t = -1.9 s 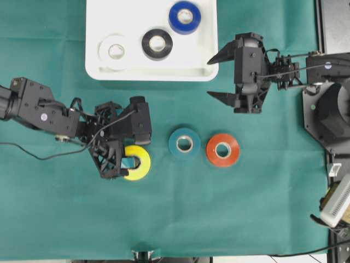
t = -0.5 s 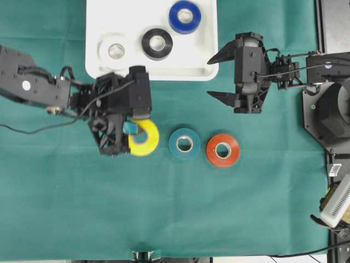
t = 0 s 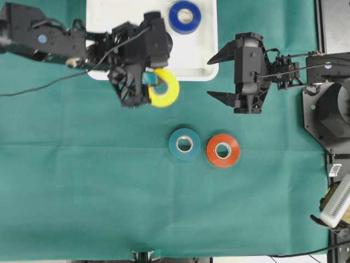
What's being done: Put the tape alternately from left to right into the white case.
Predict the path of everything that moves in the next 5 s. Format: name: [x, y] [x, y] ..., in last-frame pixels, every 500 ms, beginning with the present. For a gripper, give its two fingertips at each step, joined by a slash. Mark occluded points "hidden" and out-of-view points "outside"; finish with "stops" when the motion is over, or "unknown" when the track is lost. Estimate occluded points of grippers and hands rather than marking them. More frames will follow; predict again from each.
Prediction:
yellow tape roll: [160, 88] [173, 55] [177, 49] [186, 47] stops
robot's left gripper: [162, 72]/[163, 82] [174, 40]/[176, 49] [178, 34]/[180, 43] [176, 22]/[184, 57] [177, 25]/[184, 60] [165, 54]/[168, 91] [140, 69]/[140, 107] [117, 75]/[117, 112] stops
robot's right gripper: [209, 96]/[212, 62] [208, 97]/[211, 64] [207, 97]/[210, 64] [207, 97]/[210, 64] [207, 97]/[210, 64] [207, 97]/[210, 64] [207, 97]/[210, 64] [207, 97]/[210, 64] [207, 101]/[209, 68] [220, 122]/[218, 89] [230, 136]/[225, 102]

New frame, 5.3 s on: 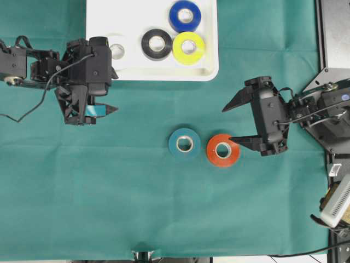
red tape roll: [223, 150] [223, 150] [223, 150] [221, 149] [217, 147] [213, 143] [204, 128] [186, 94] [170, 54] [159, 20] [154, 9]
robot's right gripper: [232, 143]/[227, 109] [227, 150]/[223, 118] [220, 151]/[217, 120] [219, 142]/[217, 130] [216, 138]/[216, 134] [214, 133]/[214, 129] [205, 123]/[205, 120] [186, 84]/[187, 80] [172, 43]/[173, 40] [158, 8]/[160, 5] outside

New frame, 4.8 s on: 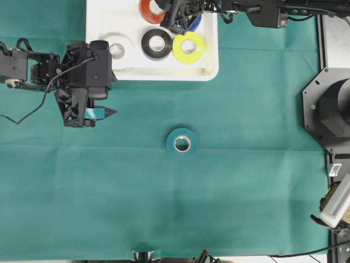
red tape roll: [156, 8] [152, 11] [149, 14] [145, 17] stops
robot's left gripper: [117, 77]/[116, 115] [117, 77]/[116, 115] [117, 77]/[116, 114] [117, 77]/[116, 115] [117, 77]/[116, 115] [119, 77]/[118, 114] [121, 77]/[120, 115] [124, 80]/[132, 114] [132, 89]/[142, 121] [161, 100]/[172, 133] [174, 115]/[183, 148]
robot's right gripper: outside outside [152, 9]/outside [157, 14]/outside [173, 50]/[184, 16] [191, 77]/[197, 43] [198, 85]/[203, 51] [198, 85]/[204, 51] [199, 85]/[204, 51] [199, 86]/[204, 51] [202, 87]/[206, 53]

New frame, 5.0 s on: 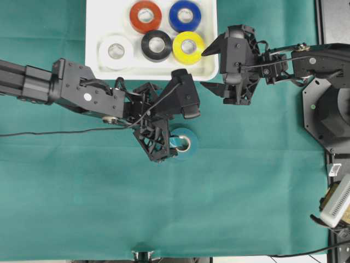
teal tape roll: [182, 144] [182, 144] [182, 143] [181, 142] [174, 144] [167, 146] [149, 122] [130, 89] [121, 51] [118, 35] [115, 19]
robot's left gripper: [174, 115]/[183, 148] [175, 118]/[184, 150] [175, 118]/[185, 149] [179, 128]/[181, 136] [179, 131]/[181, 139] [171, 135]/[173, 144] [148, 111]/[149, 120] [129, 74]/[131, 82] [117, 30]/[120, 38] [108, 2]/[112, 10] outside/[116, 16]

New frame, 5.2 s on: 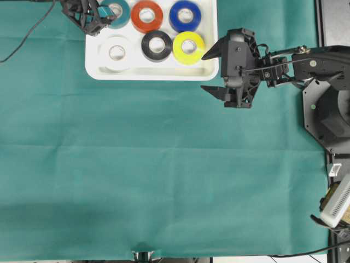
robot's left gripper: outside/[119, 20] [110, 7]/[123, 40] [121, 47]/[126, 83] [122, 74]/[122, 111] [122, 75]/[121, 112] [103, 72]/[103, 110] [87, 68]/[86, 108] [69, 65]/[68, 106] [48, 60]/[48, 103] [33, 60]/[32, 103] [19, 58]/[19, 102]
robot's right gripper: [203, 91]/[207, 57] [201, 92]/[205, 58] [201, 92]/[204, 58] [199, 93]/[203, 59] [200, 94]/[203, 60] [205, 92]/[208, 56] [217, 91]/[221, 55] [233, 91]/[237, 53] [240, 93]/[243, 56] [245, 94]/[248, 57] [250, 95]/[254, 58]

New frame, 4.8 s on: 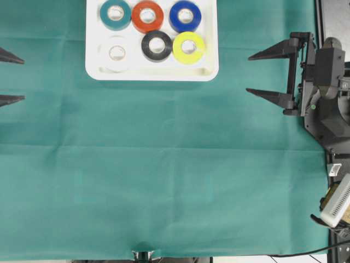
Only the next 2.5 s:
robot's left gripper: [23, 59]/[23, 102] [16, 59]/[16, 102] stops

